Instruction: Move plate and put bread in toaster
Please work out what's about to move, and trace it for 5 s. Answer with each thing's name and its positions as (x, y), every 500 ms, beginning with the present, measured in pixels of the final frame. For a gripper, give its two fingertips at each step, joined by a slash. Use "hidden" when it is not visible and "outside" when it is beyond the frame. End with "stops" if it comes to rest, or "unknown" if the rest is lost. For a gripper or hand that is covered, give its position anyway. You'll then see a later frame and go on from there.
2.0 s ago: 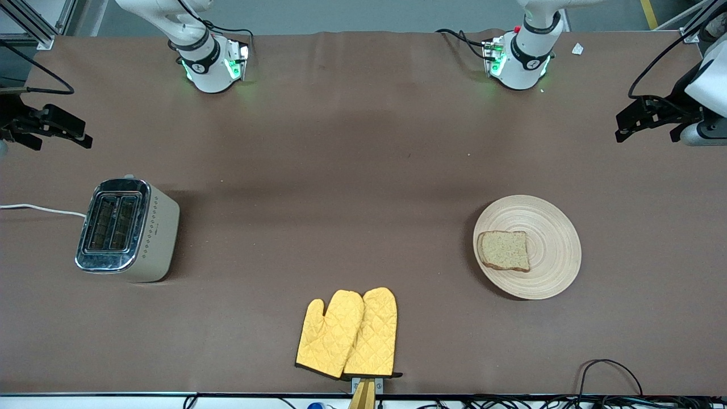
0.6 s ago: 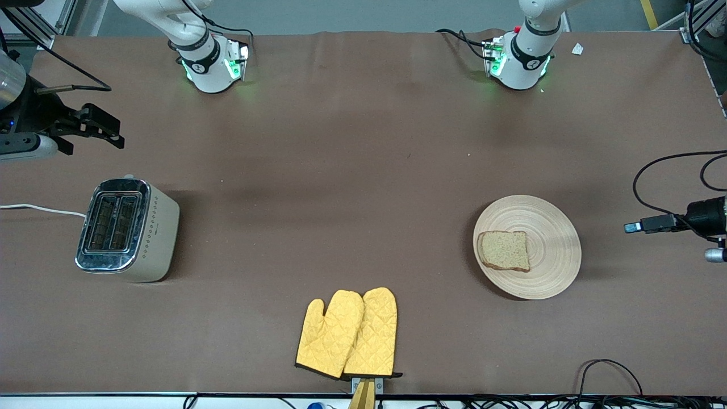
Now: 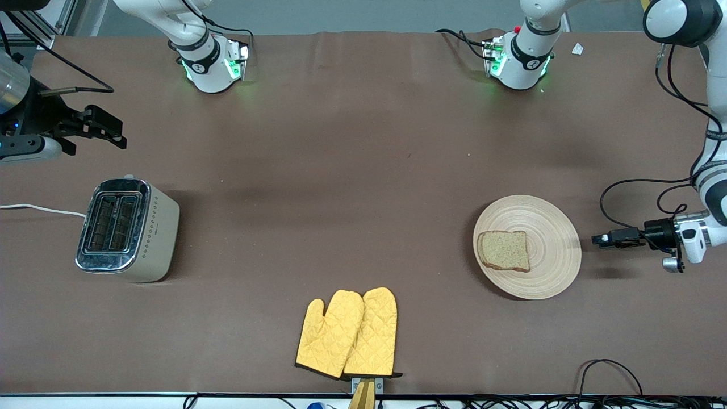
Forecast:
round wooden plate: (527, 247) (527, 247) (526, 248) (474, 245) (419, 242) (369, 237) (346, 225) stops
slice of bread: (504, 250) (504, 250) (503, 251) (452, 248) (397, 245) (348, 240) (325, 226) stops
robot's left gripper: (593, 241)/(599, 246) (574, 246)/(577, 249) (565, 249)/(566, 250) (545, 253)/(545, 253) (474, 259)/(474, 260) (406, 243)/(407, 244) (380, 228)/(381, 229) (380, 230)/(386, 234) (443, 265)/(457, 273) (538, 253)/(559, 258) (603, 205)/(637, 207)
robot's right gripper: (78, 151)/(124, 145) (78, 151)/(125, 145) (81, 152)/(127, 147) (86, 155)/(131, 149) (118, 171)/(159, 165) (161, 204)/(197, 198) (211, 231)/(245, 227) (252, 229)/(282, 230) (282, 218)/(308, 222) (289, 220)/(304, 223) (292, 221)/(303, 223)

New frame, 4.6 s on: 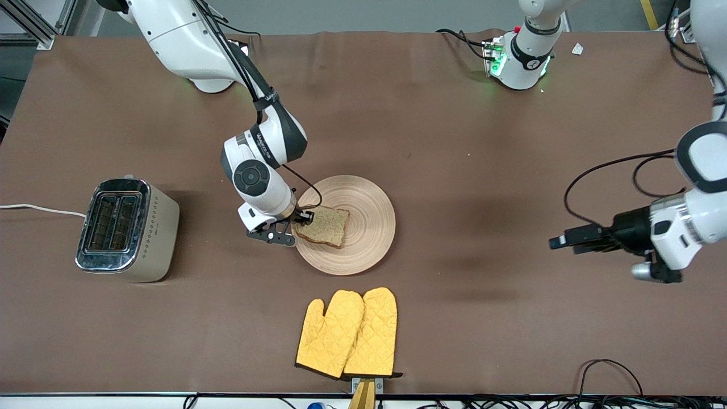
slice of bread: (323, 226) (324, 227) (325, 227) (294, 230) (260, 233) hidden (130, 197) (106, 199) (89, 207) (90, 215) (88, 219)
robot's left gripper: (551, 245)/(573, 250) (613, 197)/(651, 199) (649, 162)/(698, 160) (646, 139)/(695, 136) (641, 143)/(689, 140) (646, 141)/(694, 139) (642, 142)/(691, 139) (639, 142)/(688, 141) stops
robot's right gripper: (289, 220)/(304, 223) (293, 220)/(304, 222) (301, 221)/(303, 222) (295, 220)/(296, 220) (232, 219)/(233, 220) (157, 214)/(158, 214) (118, 203)/(119, 203) (96, 201)/(97, 201) (72, 212)/(74, 212) (79, 221)/(81, 221) (75, 226)/(76, 226)

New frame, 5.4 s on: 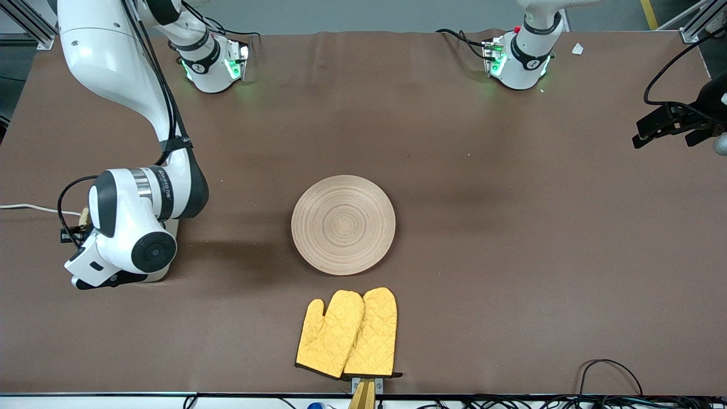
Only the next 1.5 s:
slice of bread: (95, 223) hidden hidden (116, 226)
robot's right gripper: (83, 229)/(88, 229) (90, 231)/(129, 229) (106, 222)/(150, 223) (48, 174)/(95, 178)

